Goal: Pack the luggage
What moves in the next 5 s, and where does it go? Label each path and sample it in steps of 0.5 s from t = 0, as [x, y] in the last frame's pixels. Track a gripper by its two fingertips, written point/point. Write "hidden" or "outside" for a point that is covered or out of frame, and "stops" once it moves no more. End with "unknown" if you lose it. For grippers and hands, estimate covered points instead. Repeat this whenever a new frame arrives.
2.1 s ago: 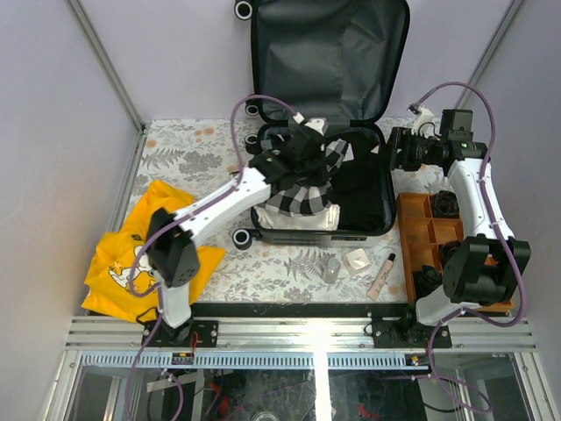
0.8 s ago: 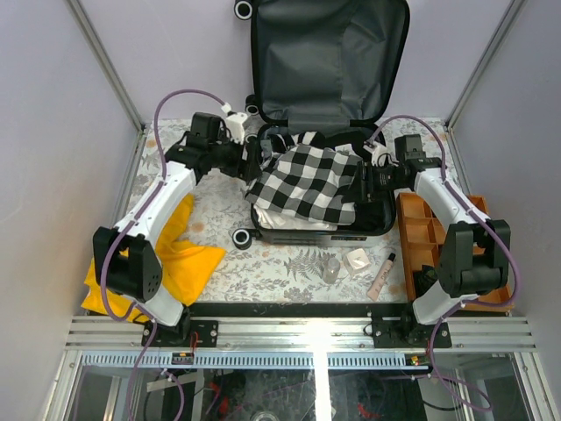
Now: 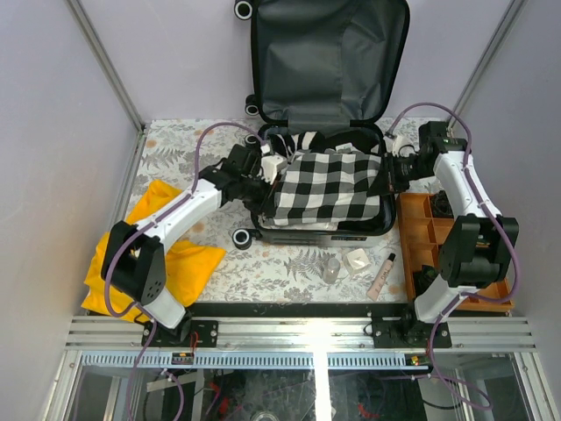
small clear bottle: [331, 270] [331, 270] [331, 270] [331, 270] [331, 270] [331, 270] [331, 270] [331, 267] [318, 241] [273, 174] [271, 175]
robot's left gripper: [275, 213]/[275, 213] [264, 176]/[281, 191] [300, 189]/[311, 205] [287, 189]/[298, 209] [287, 218]/[289, 250] [304, 264]/[304, 295] [323, 254]/[327, 283] [341, 262]/[342, 275] [326, 237]/[329, 251] [280, 156]/[290, 163] [263, 173]/[273, 176]
robot's right gripper: [368, 194]/[370, 194] [376, 165]/[391, 162] [347, 201]/[358, 197] [352, 208]/[362, 200] [357, 201]/[371, 185] [361, 199]/[379, 183] [362, 195]/[380, 181] stops

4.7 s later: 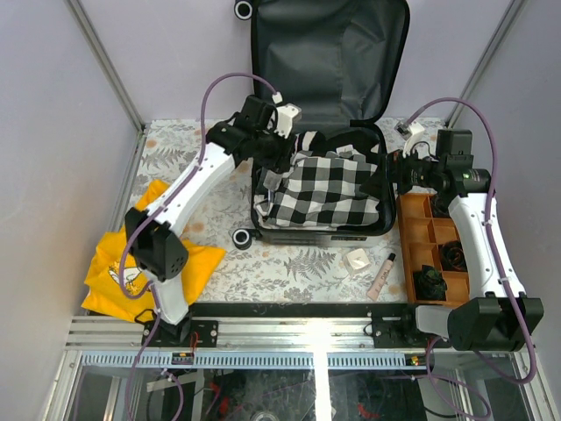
robot's left gripper: [277, 162]/[287, 167] [260, 171]/[278, 176] [231, 138]/[260, 150] [223, 143]/[253, 156] [225, 142]/[254, 155] [225, 142]/[255, 155] [225, 143]/[254, 157] [224, 146]/[254, 159] [222, 148]/[252, 161] [212, 146]/[242, 153] [206, 143]/[236, 147]
robot's right gripper: [361, 187]/[380, 178] [363, 198]/[383, 187] [373, 246]/[390, 226] [380, 281]/[383, 253] [374, 273]/[371, 252] [350, 280]/[344, 261] [341, 287]/[335, 258] [336, 298]/[332, 271] [328, 290]/[327, 273] [304, 205]/[308, 185] [288, 154]/[296, 139]

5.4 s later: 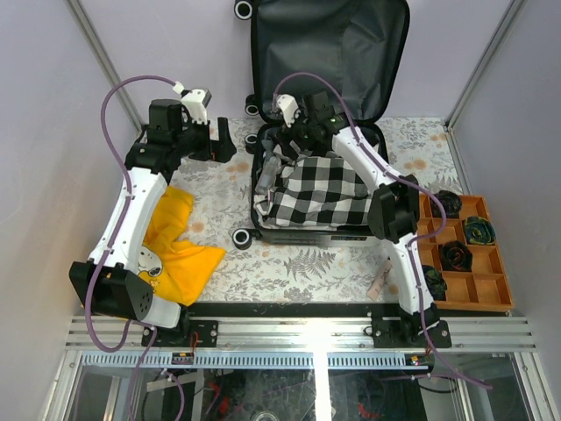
pink tube with black cap: [381, 276] [381, 276] [381, 276] hidden hidden hidden hidden [292, 177] [289, 167] stops
robot's left gripper: [206, 144]/[235, 148] [203, 147]/[233, 154] [201, 145]/[231, 153] [202, 148]/[232, 156] [204, 151]/[233, 159] [204, 151]/[234, 159] [203, 151]/[232, 158] [199, 156]/[228, 161] [201, 157]/[229, 162] [196, 154]/[225, 159] [202, 110]/[231, 118]
robot's right gripper: [284, 154]/[298, 135] [320, 168]/[330, 133] [362, 271]/[351, 240] [383, 305]/[365, 284] [383, 287]/[370, 275] [374, 279]/[372, 276] [316, 213]/[316, 208] [284, 170]/[287, 170] [286, 157]/[291, 159] [307, 122]/[324, 126] [402, 83]/[423, 84]

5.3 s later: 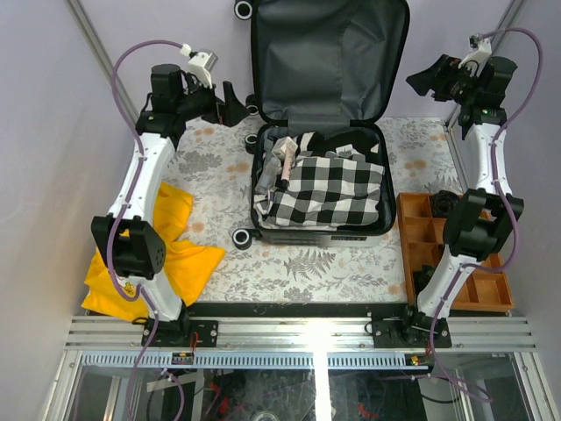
space-print hard-shell suitcase: [323, 123] [323, 123] [322, 123] [322, 123] [326, 148] [321, 170] [322, 172] [319, 172] [310, 173] [311, 173] [305, 172]
robot's left gripper: [222, 102]/[247, 109] [219, 113]/[243, 124] [224, 133]/[245, 144] [221, 122]/[242, 131] [206, 115]/[229, 125] [208, 154]/[227, 168] [217, 183]/[230, 202] [203, 180]/[220, 193] [199, 164]/[217, 175] [225, 156]/[239, 172] [232, 181]/[239, 201]
robot's right gripper: [407, 79]/[425, 81] [403, 67]/[418, 68] [389, 51]/[394, 50] [396, 63]/[396, 63] [405, 104]/[409, 103] [415, 158]/[423, 156] [409, 184]/[418, 182] [389, 197]/[397, 193] [385, 210]/[393, 206] [379, 242]/[384, 235] [371, 217]/[377, 213]

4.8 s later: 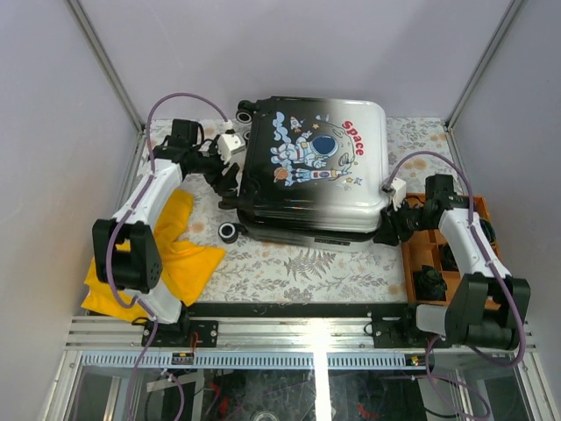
space-print hard-shell suitcase: [311, 173] [298, 172] [291, 173] [290, 173] [291, 163] [296, 153] stops
robot's left gripper: [230, 168]/[238, 185] [251, 211]/[255, 231] [227, 154]/[242, 173] [191, 131]/[212, 139] [203, 155]/[219, 165] [240, 193]/[256, 204] [208, 169]/[229, 179] [200, 181]/[224, 191] [197, 188]/[220, 199] [198, 194]/[220, 208] [199, 198]/[221, 212]
robot's right gripper: [373, 239]/[378, 234] [377, 179]/[383, 176] [383, 196]/[390, 194] [361, 200]/[367, 199] [360, 167]/[366, 167] [377, 131]/[392, 130] [378, 172]/[400, 168] [348, 210]/[370, 205] [354, 198]/[365, 197] [349, 200]/[375, 198] [347, 210]/[364, 207]

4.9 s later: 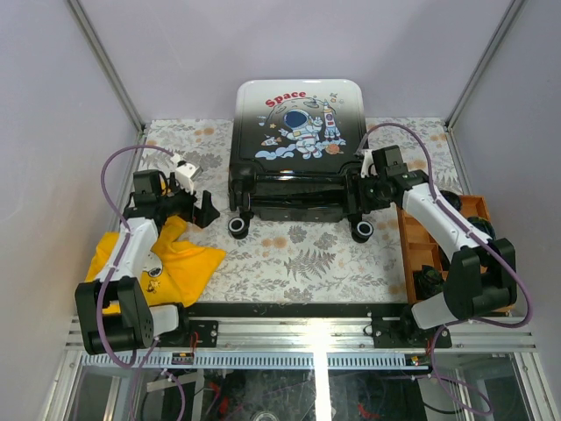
robot's left gripper: [199, 199]/[220, 212] [206, 198]/[225, 213] [218, 194]/[232, 211] [228, 189]/[236, 201] [231, 192]/[234, 198] [224, 199]/[235, 215] [232, 193]/[236, 198] [234, 197]/[234, 198] [240, 211]/[241, 211] [254, 223]/[254, 223] [249, 198]/[249, 198]
robot's right gripper: [345, 210]/[365, 207] [351, 201]/[368, 198] [351, 209]/[368, 205] [351, 209]/[367, 205] [351, 209]/[367, 205] [351, 209]/[367, 205] [350, 210]/[366, 206] [350, 210]/[367, 206] [351, 210]/[367, 206] [348, 218]/[363, 215] [337, 208]/[352, 208]

